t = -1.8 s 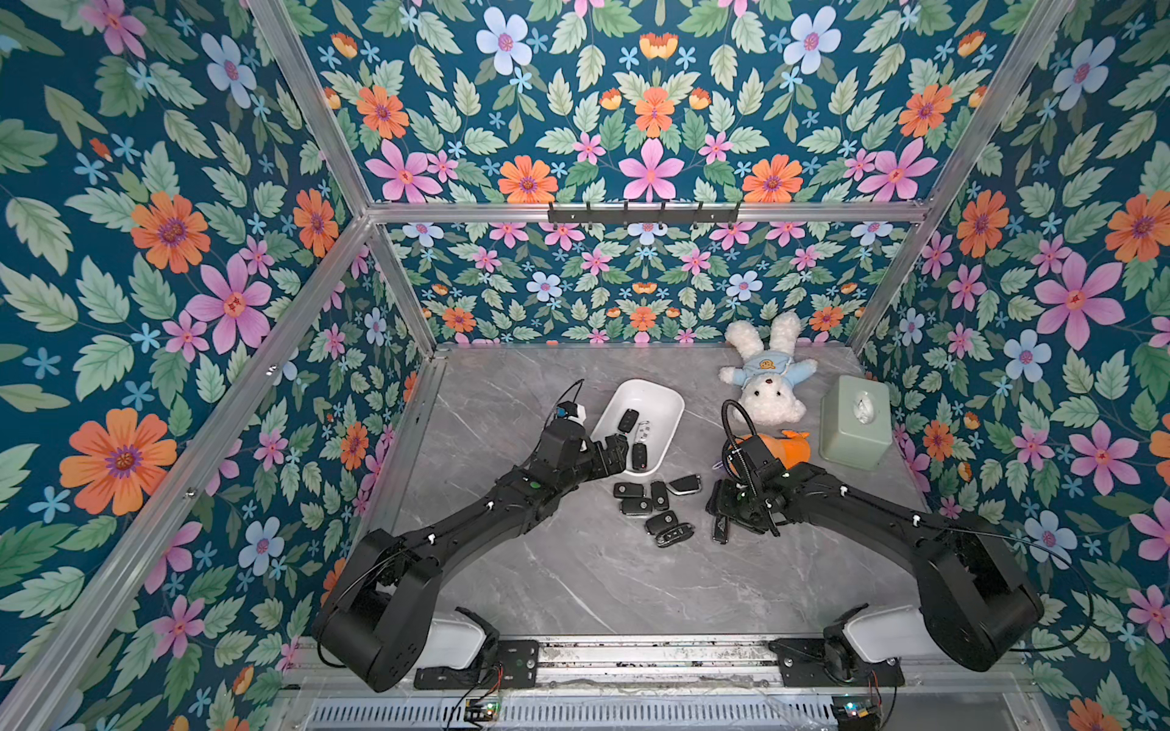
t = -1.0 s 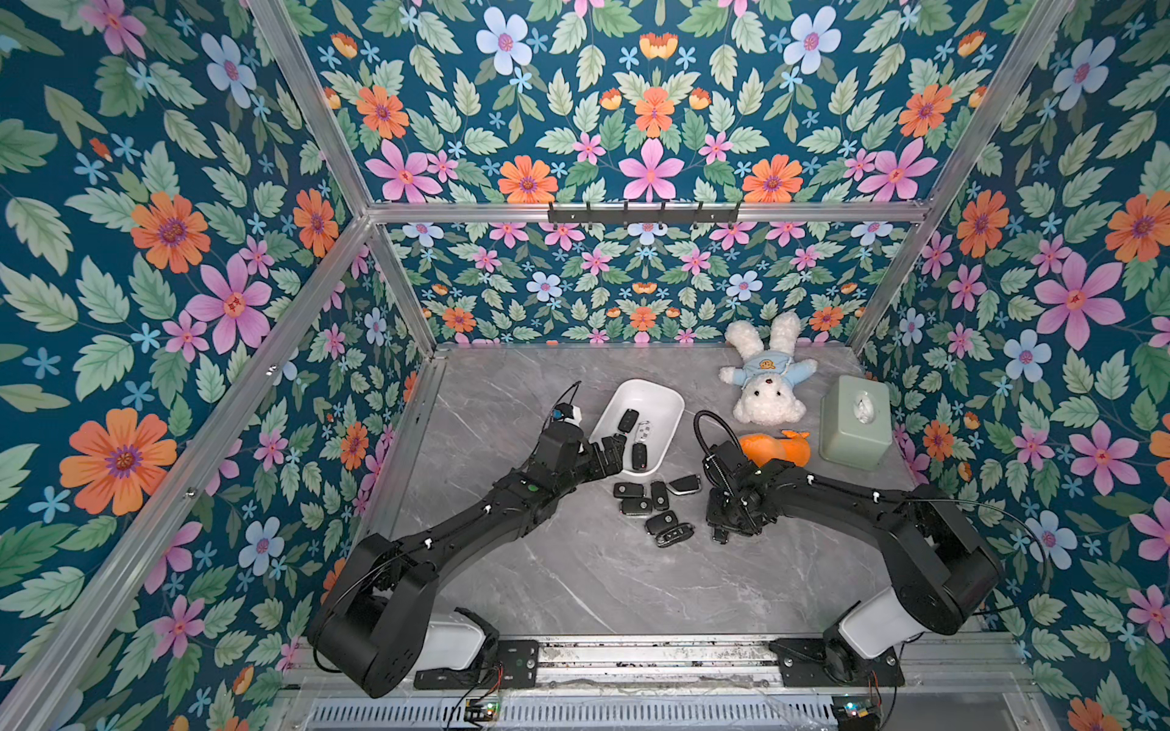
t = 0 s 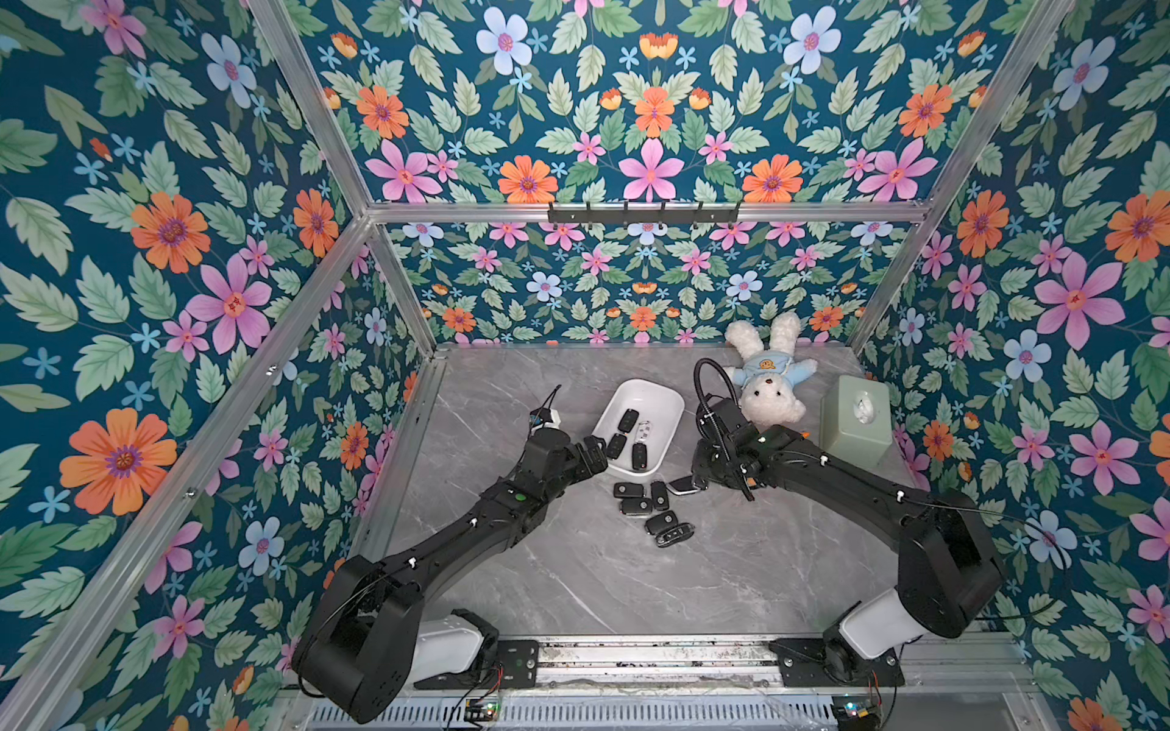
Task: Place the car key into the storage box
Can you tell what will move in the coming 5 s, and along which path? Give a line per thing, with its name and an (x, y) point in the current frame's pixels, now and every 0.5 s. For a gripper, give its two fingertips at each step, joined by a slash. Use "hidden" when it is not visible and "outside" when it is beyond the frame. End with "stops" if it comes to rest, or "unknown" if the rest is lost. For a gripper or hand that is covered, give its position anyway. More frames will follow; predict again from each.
black car key: (700, 475) (664, 418) (654, 406) (656, 411) stops
right gripper: (693, 471)/(707, 479) (658, 415)/(671, 422) (649, 404)/(662, 409) (649, 409)/(664, 414) (649, 414)/(667, 419) (657, 413)/(674, 422) (667, 412)/(682, 424) (691, 454)/(704, 466) (691, 476)/(706, 492) (678, 480)/(695, 495) (670, 478)/(686, 494)

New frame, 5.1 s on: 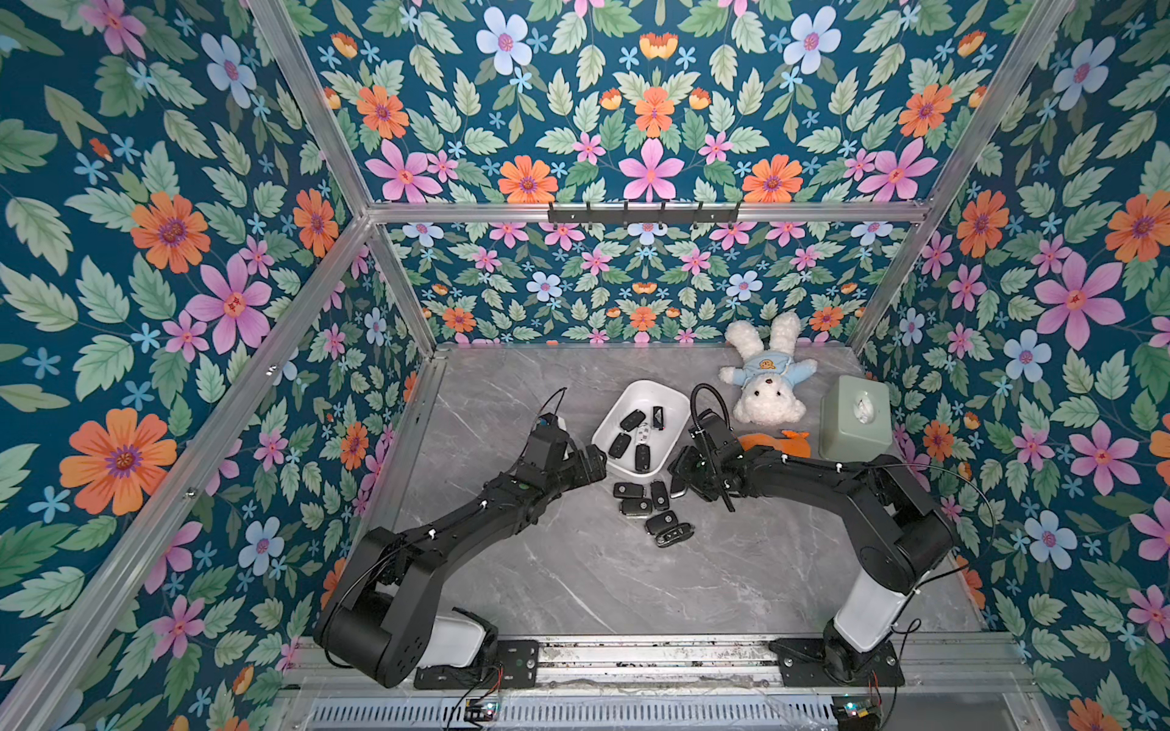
black car key with silver edge: (684, 484) (684, 484) hidden hidden (688, 488) (693, 459) (668, 427) (657, 411) (663, 418) stops
left gripper: (598, 446)/(605, 475) (598, 446)/(605, 475) (598, 445)/(605, 475) (597, 444)/(605, 473) (595, 443)/(604, 472) (587, 446)/(596, 475) (579, 454)/(590, 481) stops
right gripper: (669, 477)/(684, 493) (665, 475)/(684, 492) (666, 478)/(687, 495) (672, 485)/(691, 499) (679, 484)/(695, 495) (684, 454)/(700, 463) (659, 422)/(676, 431) (650, 408)/(666, 414) (656, 416)/(670, 420) stops

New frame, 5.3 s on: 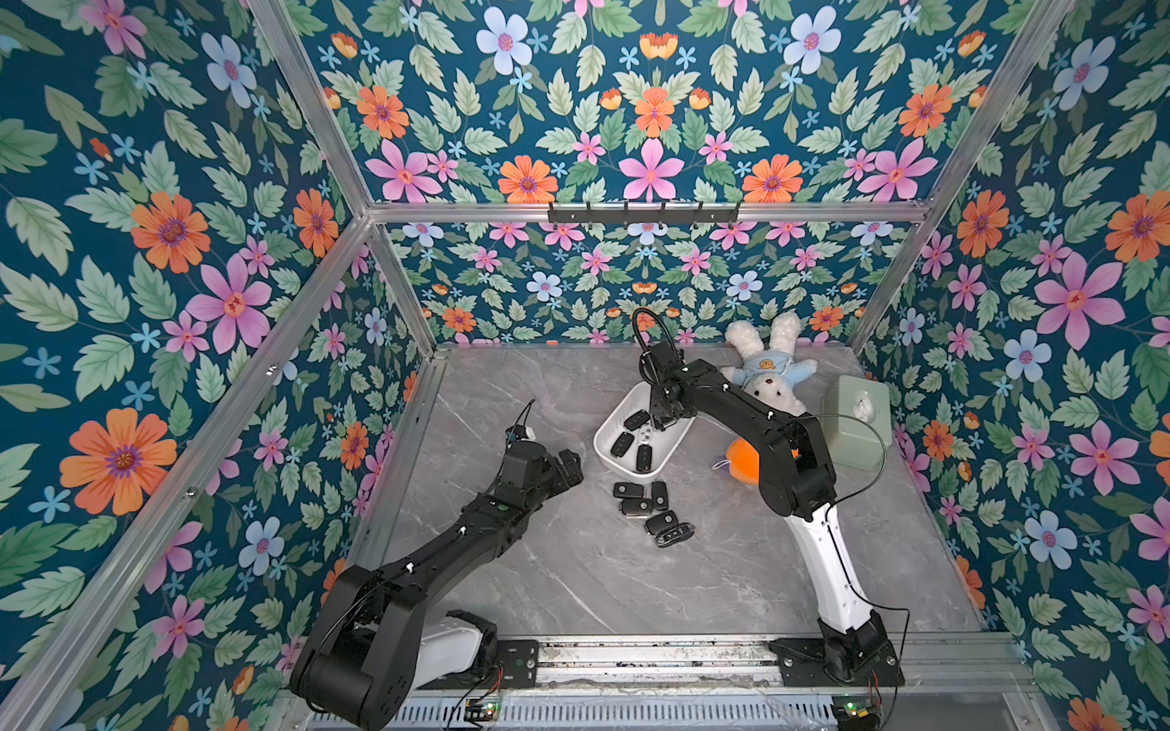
left gripper: (574, 451)/(583, 479) (575, 449)/(584, 477) (576, 446)/(585, 475) (582, 449)/(588, 478) (620, 479)/(616, 511) (645, 490)/(635, 522) (662, 500)/(648, 528) (667, 505)/(652, 534) (662, 511)/(646, 539) (655, 517)/(638, 543) (653, 522)/(634, 546)
right gripper: (656, 417)/(676, 420) (655, 413)/(676, 419) (653, 410)/(675, 417) (657, 398)/(670, 412) (668, 409)/(675, 432) (693, 451)/(701, 475) stops

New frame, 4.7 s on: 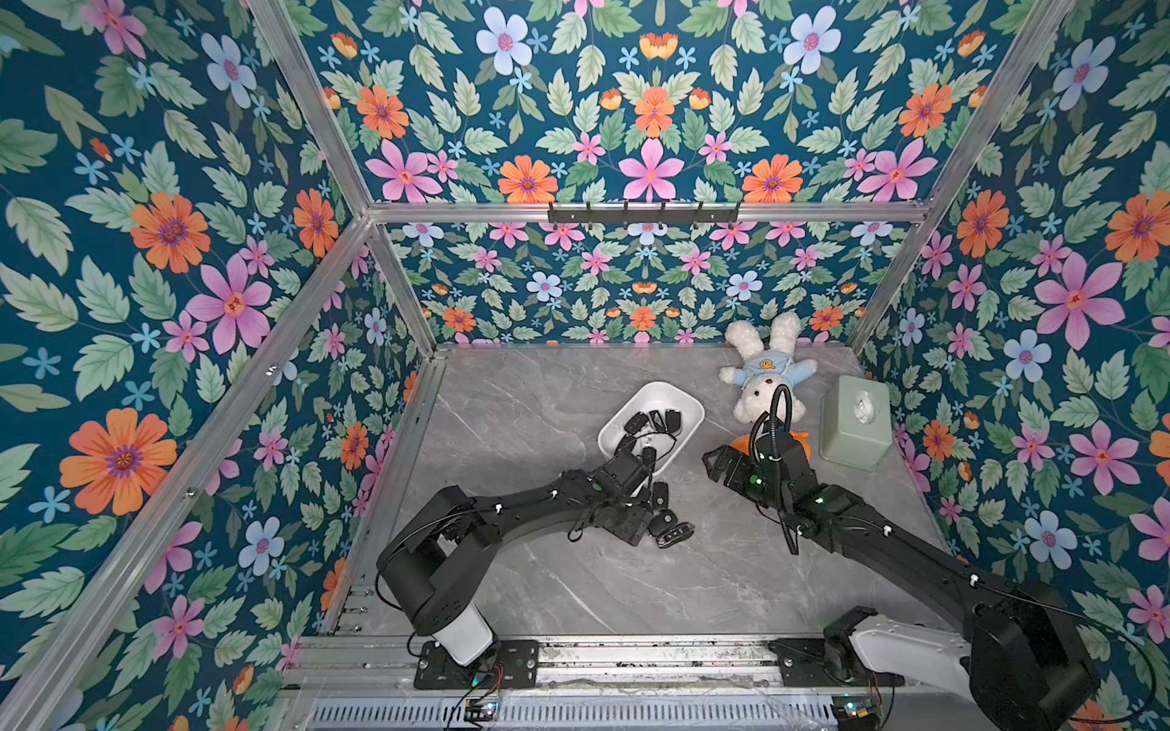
left gripper: (653, 519)/(634, 545) (652, 520)/(634, 542) (649, 514)/(634, 530) (646, 517)/(633, 535) (645, 500)/(631, 518) (654, 460)/(644, 480) (658, 431)/(651, 450) (654, 420)/(647, 437) (656, 422)/(645, 440) (655, 410)/(646, 436) (635, 417)/(634, 449)
right gripper: (702, 455)/(711, 479) (700, 452)/(709, 474) (698, 450)/(707, 471) (697, 450)/(706, 471) (697, 450)/(706, 471) (695, 448)/(704, 470) (693, 444)/(702, 466) (689, 442)/(698, 464) (691, 442)/(700, 464) (689, 455)/(700, 477) (679, 477)/(692, 498)

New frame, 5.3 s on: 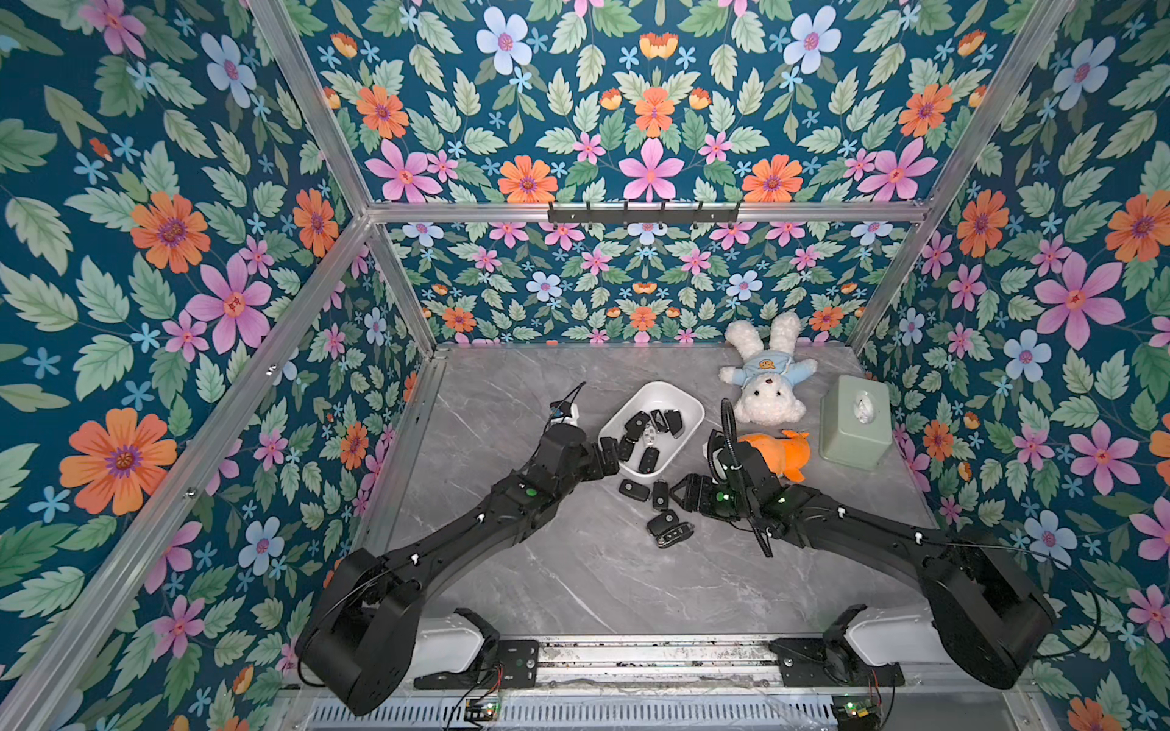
black car key: (660, 495) (660, 495) (660, 495) (660, 495) hidden hidden hidden (670, 494) (688, 474) (694, 448) (664, 416)
left gripper: (612, 439)/(618, 470) (602, 449)/(610, 479) (593, 456)/(603, 486) (589, 459)/(599, 488) (588, 461)/(598, 488) (587, 461)/(598, 488) (587, 460)/(598, 488) (589, 456)/(600, 485) (594, 453)/(605, 481) (597, 451)/(608, 478) (591, 457)/(601, 485)
right gripper: (671, 490)/(686, 510) (661, 489)/(674, 509) (653, 489)/(667, 509) (650, 492)/(668, 509) (649, 495)/(670, 507) (651, 497)/(671, 506) (653, 497)/(670, 506) (661, 494)/(675, 501) (680, 471)/(694, 480) (687, 445)/(701, 454) (657, 412)/(671, 420)

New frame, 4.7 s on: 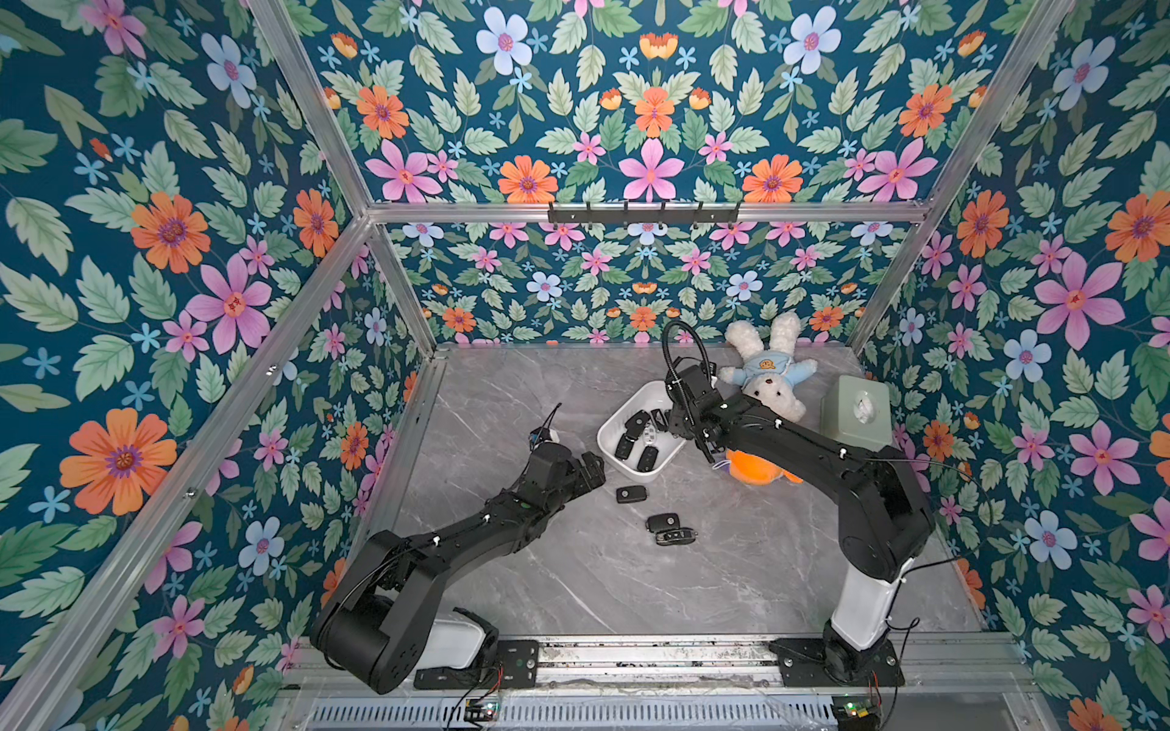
black car key: (678, 431) (654, 406) stops
left gripper: (594, 453)/(605, 481) (589, 459)/(598, 488) (581, 468)/(590, 495) (587, 473)/(592, 502) (599, 473)/(601, 504) (625, 479)/(620, 510) (645, 493)/(629, 524) (651, 499)/(631, 528) (654, 495)/(636, 520) (650, 493)/(630, 517) (643, 497)/(623, 523)
right gripper: (671, 428)/(686, 437) (647, 402)/(662, 409) (643, 406)/(658, 411) (645, 406)/(665, 413) (649, 394)/(665, 406) (662, 400)/(669, 422) (683, 434)/(692, 456) stops

